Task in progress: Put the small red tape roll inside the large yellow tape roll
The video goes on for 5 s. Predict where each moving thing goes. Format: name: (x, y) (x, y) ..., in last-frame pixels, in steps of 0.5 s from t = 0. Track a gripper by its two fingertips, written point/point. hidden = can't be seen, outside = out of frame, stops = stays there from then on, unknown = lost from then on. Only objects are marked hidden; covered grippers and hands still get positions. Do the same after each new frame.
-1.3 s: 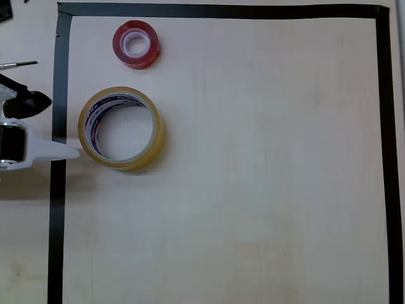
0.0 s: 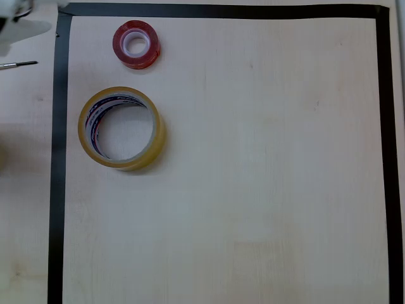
small red tape roll: (137, 44) (137, 44) (137, 44) (137, 44) (137, 44) (137, 44) (130, 45) (124, 46) (117, 47) (109, 39) (104, 32)
gripper: (53, 25)/(63, 11) (102, 42)/(122, 23) (88, 62)/(107, 48) (96, 56)/(114, 42) (106, 51)/(124, 36) (113, 50)/(130, 36) (113, 53)/(131, 38) (109, 57)/(127, 43) (104, 64)/(109, 60) (101, 62)/(106, 58) (89, 50)/(94, 46)

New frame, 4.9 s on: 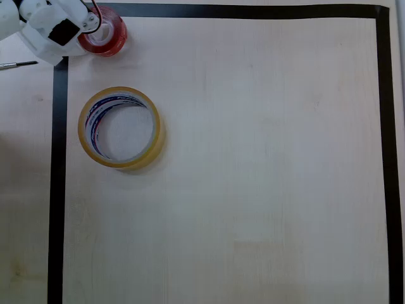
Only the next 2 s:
small red tape roll: (103, 32) (109, 35) (115, 67) (122, 99) (127, 124)
gripper: (90, 50)/(95, 45) (95, 51)/(101, 47) (92, 101)/(98, 98) (96, 128)/(102, 126) (89, 128)/(110, 119)

